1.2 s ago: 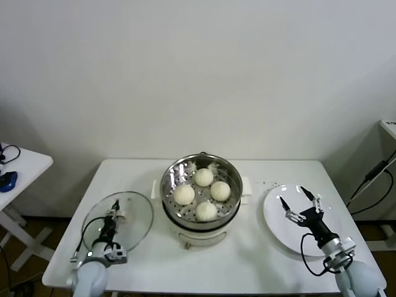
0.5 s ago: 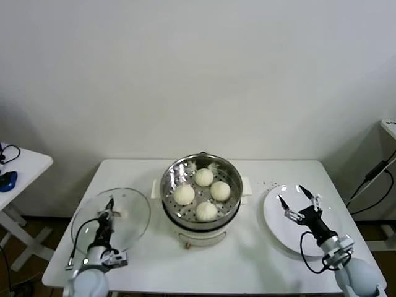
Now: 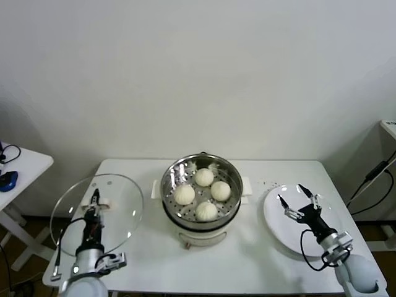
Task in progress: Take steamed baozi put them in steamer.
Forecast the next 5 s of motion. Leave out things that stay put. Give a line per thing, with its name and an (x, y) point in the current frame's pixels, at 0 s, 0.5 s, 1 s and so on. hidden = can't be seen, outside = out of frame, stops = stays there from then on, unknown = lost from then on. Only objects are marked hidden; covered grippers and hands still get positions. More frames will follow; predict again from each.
glass lid with white handle: (97, 215) (116, 202) (157, 194) (185, 189) (200, 187) stops
robot's left gripper: (96, 195) (111, 182) (152, 173) (184, 167) (199, 166) (204, 164) stops
robot's right gripper: (290, 194) (289, 194) (290, 195) (292, 197) (295, 200) stops

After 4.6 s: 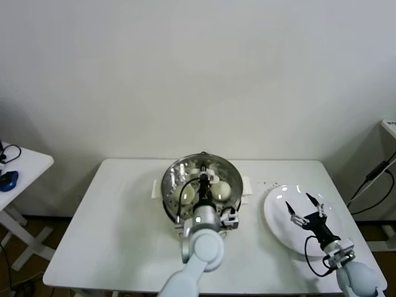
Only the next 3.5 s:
robot's left gripper: (203, 166) (204, 165) (203, 163) (205, 164) (202, 167) (197, 173) (182, 177) (136, 179)

